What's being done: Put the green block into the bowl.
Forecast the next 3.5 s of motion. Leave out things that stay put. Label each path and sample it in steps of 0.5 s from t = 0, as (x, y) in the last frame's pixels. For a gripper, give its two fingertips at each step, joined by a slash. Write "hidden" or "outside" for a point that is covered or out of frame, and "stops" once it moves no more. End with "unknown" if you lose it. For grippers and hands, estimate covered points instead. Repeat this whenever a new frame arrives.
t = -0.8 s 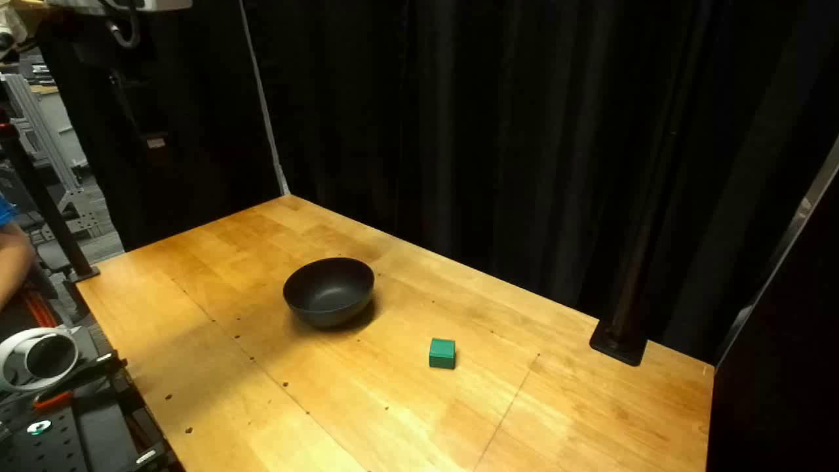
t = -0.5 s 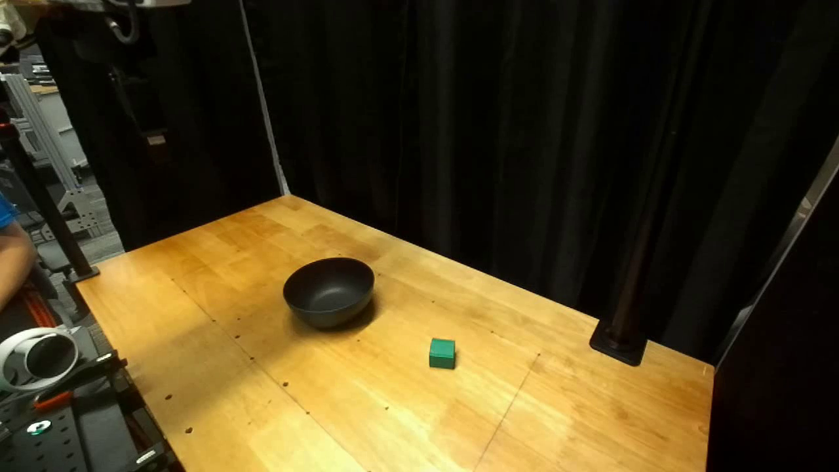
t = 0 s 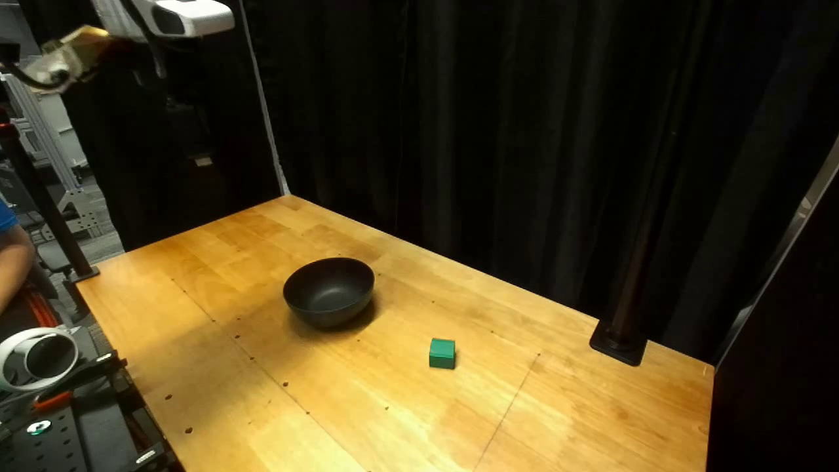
green block: (442, 353) (442, 353) (442, 353) (442, 353) (444, 351) (428, 317) (356, 292) (303, 299)
gripper: (216, 179)/(212, 156) (333, 249)/(339, 220) (412, 310)/(417, 276) (436, 356)/(443, 319) (447, 372)/(452, 347) (446, 348)/(451, 331) (349, 279)/(356, 264) (291, 295)/(306, 270)

